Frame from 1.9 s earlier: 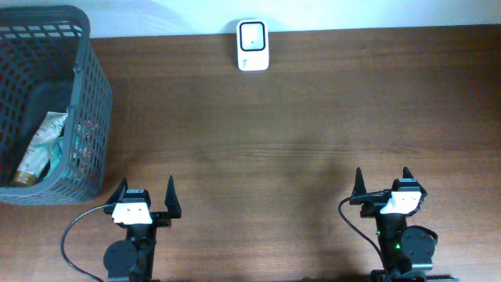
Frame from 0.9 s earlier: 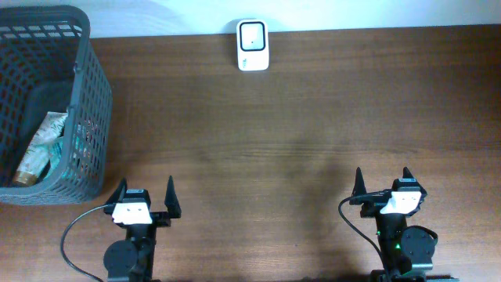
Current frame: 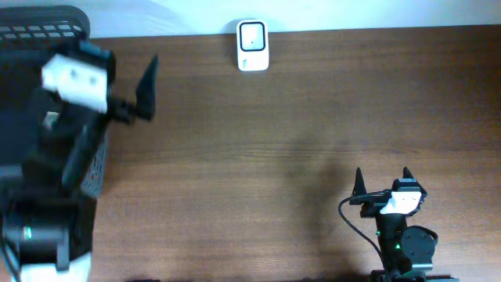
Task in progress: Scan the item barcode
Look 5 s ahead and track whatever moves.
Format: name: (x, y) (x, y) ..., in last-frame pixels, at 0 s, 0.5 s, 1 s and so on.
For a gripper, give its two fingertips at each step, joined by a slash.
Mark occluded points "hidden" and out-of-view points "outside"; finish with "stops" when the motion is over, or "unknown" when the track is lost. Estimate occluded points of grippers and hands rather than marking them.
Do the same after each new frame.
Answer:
white tube with gold cap: (41, 149) (41, 149) (41, 149) (41, 149) (28, 124) (88, 14) (256, 94) (260, 108) stops
robot's left gripper: (82, 33)/(152, 55) outside/(14, 56) (0, 124)/(37, 121) (21, 137)/(41, 141) (16, 109)/(16, 109) outside (252, 76)/(252, 76) (249, 55)/(266, 51) outside (24, 174)/(51, 145) (51, 159)/(52, 159)

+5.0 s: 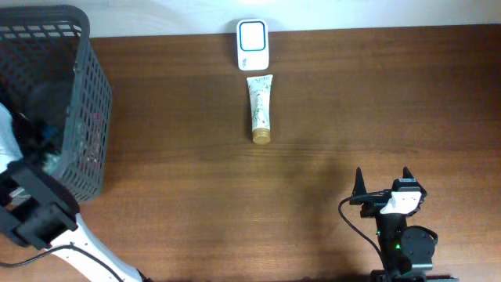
teal soft packet: (53, 158) hidden (232, 81) (228, 106) stops
small green tissue pack: (79, 138) (79, 138) (79, 138) (79, 138) (79, 138) (73, 134) (66, 131) (59, 128) hidden (289, 94) (292, 113)
robot's left gripper: (51, 159)/(52, 159) outside (229, 78)/(233, 77) (220, 94)/(247, 93) outside outside/(35, 110) (51, 131)/(65, 126) (52, 124)/(52, 124) outside (267, 76)/(267, 76) (285, 99)/(301, 99)

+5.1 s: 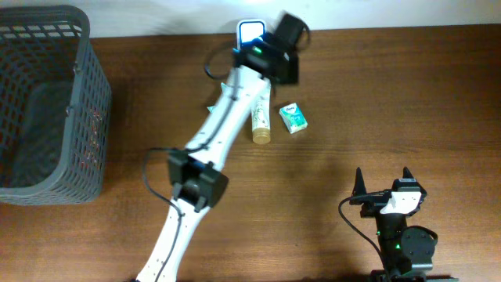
red snack bar: (92, 139) (92, 139) (92, 139) (92, 139) (90, 138) (54, 90) (85, 39) (280, 85) (283, 114) stops
robot's left gripper: (274, 74)/(294, 73) outside (9, 127)/(47, 112) (51, 138)/(78, 128) (75, 143)/(98, 136) (18, 82)/(18, 82) outside (283, 82)/(283, 82) (269, 101)/(284, 99) (34, 12)/outside outside

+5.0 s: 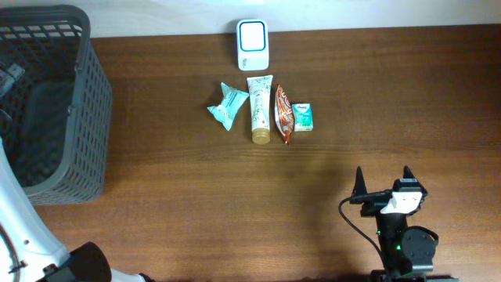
small green tissue pack: (302, 117) (302, 117) (302, 117) (302, 117) (302, 117) (303, 115) (311, 117) (329, 130) (335, 133) (319, 118) (336, 128)
robot's left gripper: outside outside/(1, 77) stops
robot's right gripper: (361, 168)/(403, 167) (350, 187)/(392, 158) (336, 94)/(370, 81) (319, 106)/(345, 116) (320, 95)/(348, 106) (298, 117)/(311, 121) (315, 104)/(315, 104) (343, 116)/(364, 124) (327, 144)/(343, 142) (310, 110)/(310, 110) (355, 125)/(366, 137)

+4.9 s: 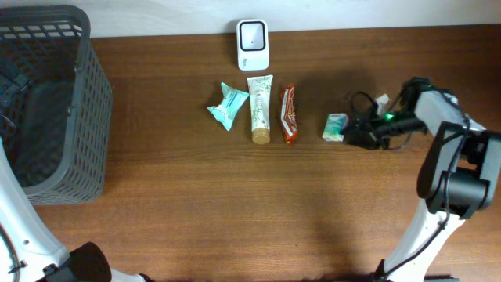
small green tissue pack: (335, 127) (340, 130) hidden hidden hidden (476, 114) (491, 142) stops
red snack bar: (289, 114) (289, 114) (289, 114) (289, 114) (289, 114) (289, 114) (289, 114) (289, 114) (298, 116) (336, 117) (334, 120)
robot's right gripper: (341, 133)/(347, 140) (339, 130)/(352, 138) (294, 121)/(294, 122) (279, 11)/(279, 11) (299, 31)/(299, 30) (485, 119)/(485, 120) (404, 55)/(424, 78) (274, 108)/(295, 111) (292, 111)/(292, 111) (341, 125)/(344, 124) (344, 97)/(377, 98)

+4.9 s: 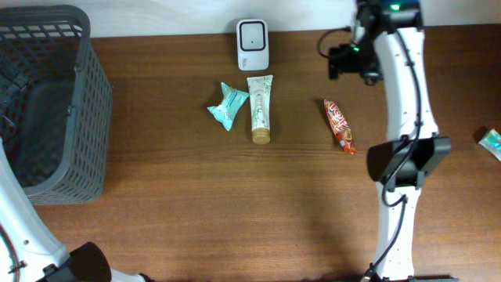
white tube with gold cap: (260, 108) (260, 108) (260, 108) (260, 108) (260, 108) (260, 108) (260, 108) (260, 108) (265, 88) (282, 46) (320, 42)
red snack bar: (340, 126) (309, 93) (278, 61) (285, 47) (444, 112) (478, 124) stops
robot's right gripper: (333, 78)/(369, 78) (336, 131)/(346, 131) (289, 32)/(289, 32) (275, 41)/(275, 41) (463, 90)/(485, 110) (341, 57)/(374, 68) (244, 109)/(272, 106) (253, 114)/(267, 113) (260, 111)/(261, 111) (269, 37)/(270, 37) (265, 45)/(266, 45)

